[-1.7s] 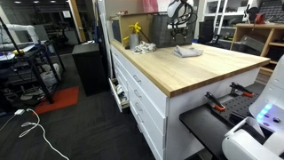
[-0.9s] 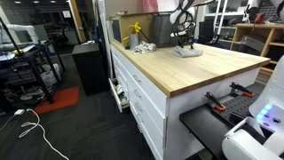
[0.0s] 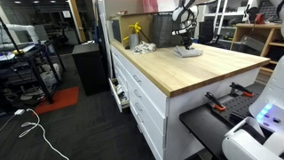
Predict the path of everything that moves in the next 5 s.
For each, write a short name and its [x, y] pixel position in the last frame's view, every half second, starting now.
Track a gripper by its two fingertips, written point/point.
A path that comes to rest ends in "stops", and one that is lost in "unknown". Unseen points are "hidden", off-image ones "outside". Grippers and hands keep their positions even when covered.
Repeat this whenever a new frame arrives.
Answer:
gripper: [189, 51]/[187, 51] [189, 51]/[187, 51] [188, 51]/[188, 51] [189, 47]/[189, 47] [193, 48]/[188, 48] [196, 47]/[190, 49] [196, 50]/[191, 51] [196, 51]/[192, 51] [194, 51]/[194, 51] [193, 48]/[193, 48] [195, 43]/[194, 43]

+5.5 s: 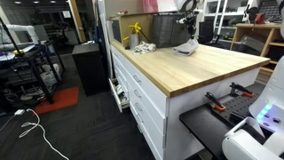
gripper: [193, 39]/[193, 39] [185, 40]/[185, 40] [184, 41]/[184, 41] [188, 44]/[188, 44] [188, 43]/[188, 43] [186, 42]/[186, 42] [186, 43]/[184, 42] [185, 38]/[180, 37] [184, 42]/[178, 41] [190, 40]/[182, 39] [194, 34]/[186, 33]

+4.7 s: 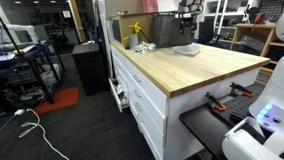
grey towel: [187, 50] [187, 50] [187, 50] [187, 50] [187, 51] [188, 51] [188, 53] [184, 57] [180, 60] stops
gripper: [192, 36]/[183, 35] [195, 36]/[188, 36] [191, 46]/[191, 46] [192, 50]/[191, 50] [190, 53]/[190, 53] [190, 53]/[190, 53] [192, 56]/[192, 56] [185, 61]/[185, 61] [183, 63]/[183, 63] [190, 48]/[190, 48] [188, 35]/[188, 35]

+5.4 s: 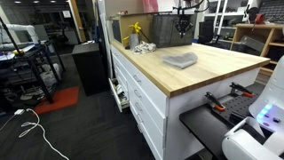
gripper: [182, 38]/[182, 38] [180, 47]/[179, 47] [183, 46]/[176, 46] [184, 47]/[173, 47] [184, 53]/[173, 53] [187, 54]/[175, 55] [187, 53]/[175, 53] [186, 54]/[174, 55] [185, 55]/[174, 56] [183, 57]/[176, 57] [180, 58]/[179, 58]

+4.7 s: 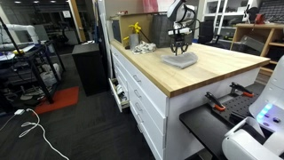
gripper: [182, 58]/[177, 58] [180, 58]/[179, 58] [181, 53]/[181, 53] [183, 49]/[182, 49] [180, 47]/[179, 47] [183, 45]/[175, 45] [186, 39]/[175, 40] [186, 38]/[175, 39] [187, 38]/[175, 39] [191, 30]/[179, 31] [195, 18]/[183, 19]

